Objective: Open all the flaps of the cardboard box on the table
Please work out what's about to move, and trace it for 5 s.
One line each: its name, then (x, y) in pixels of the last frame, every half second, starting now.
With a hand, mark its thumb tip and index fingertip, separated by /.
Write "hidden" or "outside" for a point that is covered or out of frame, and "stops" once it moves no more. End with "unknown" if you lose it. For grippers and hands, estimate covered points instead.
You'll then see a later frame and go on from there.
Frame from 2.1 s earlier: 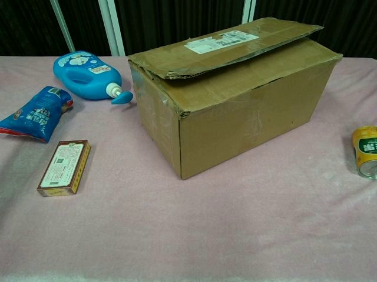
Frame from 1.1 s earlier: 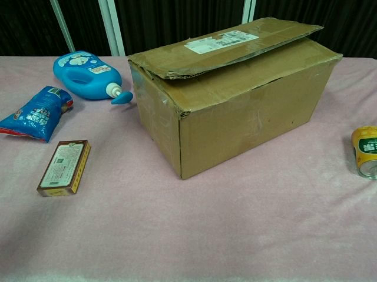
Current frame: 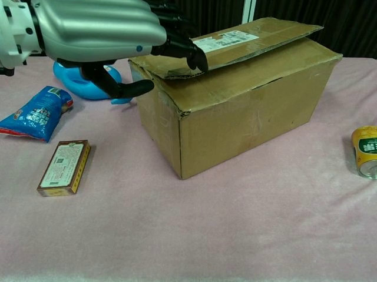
left robot hand: (152, 85)/(204, 69) (155, 105)/(204, 94) (153, 78)/(202, 68) (148, 34)/(199, 23) outside outside outside outside outside outside outside
right robot hand: outside outside outside outside outside outside outside outside (239, 7)/(224, 2) (215, 22)/(201, 21) (208, 25)/(197, 29)

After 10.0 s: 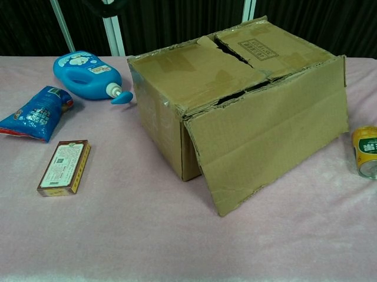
left robot hand: (123, 5)/(131, 0) (197, 19)/(212, 28) (237, 57)/(246, 62) (240, 56)/(249, 63) (244, 38)/(252, 48) (237, 9)/(252, 16) outside outside outside outside outside

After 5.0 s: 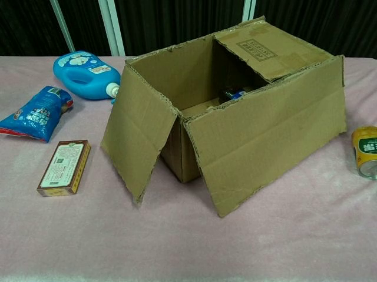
brown cardboard box: (230, 102) (230, 102) (230, 102) (230, 102) (231, 103) (232, 106) (237, 103) (239, 101) stops
right robot hand: outside outside (267, 18)/(248, 35) (227, 56)/(222, 72) (231, 80)/(228, 94) (243, 88)/(238, 100) (247, 78)/(243, 91) (264, 58)/(258, 70) (287, 36)/(278, 45) (303, 23)/(286, 27) (335, 8)/(317, 9)

